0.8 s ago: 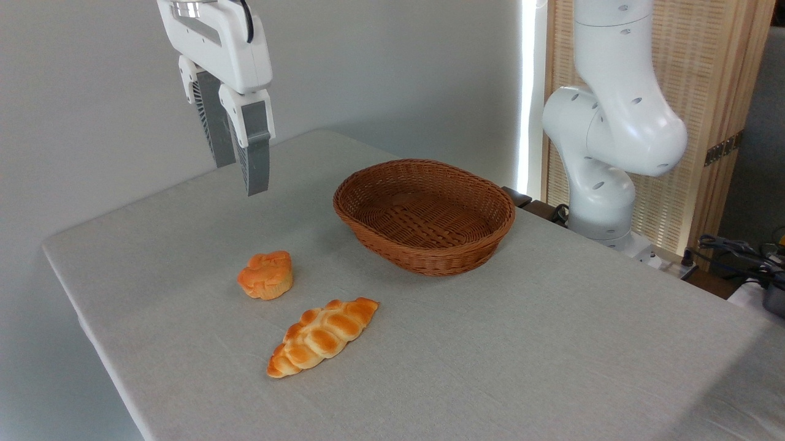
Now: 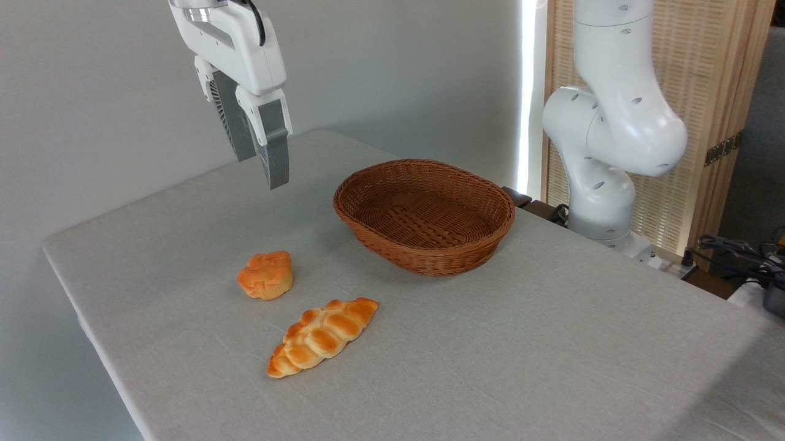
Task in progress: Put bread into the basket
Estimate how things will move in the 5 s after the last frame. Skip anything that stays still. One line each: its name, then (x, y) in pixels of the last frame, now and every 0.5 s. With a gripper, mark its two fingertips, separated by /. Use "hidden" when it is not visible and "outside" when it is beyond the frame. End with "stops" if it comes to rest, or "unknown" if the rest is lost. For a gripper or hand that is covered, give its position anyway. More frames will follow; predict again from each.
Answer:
small round bread roll: (266, 276) (266, 276) (266, 276) (266, 275) (266, 274) (266, 272) (264, 270) (263, 255) (313, 194) (364, 164) (397, 175)
robot gripper: (278, 185)/(247, 158) (282, 213)/(251, 185) (286, 241)/(256, 212) (286, 262)/(258, 233) (280, 274)/(256, 244) (275, 287)/(255, 256) (268, 285)/(254, 262) (266, 265)/(257, 252) (316, 204)/(306, 192) (365, 174)/(356, 163) (374, 177)/(368, 159)

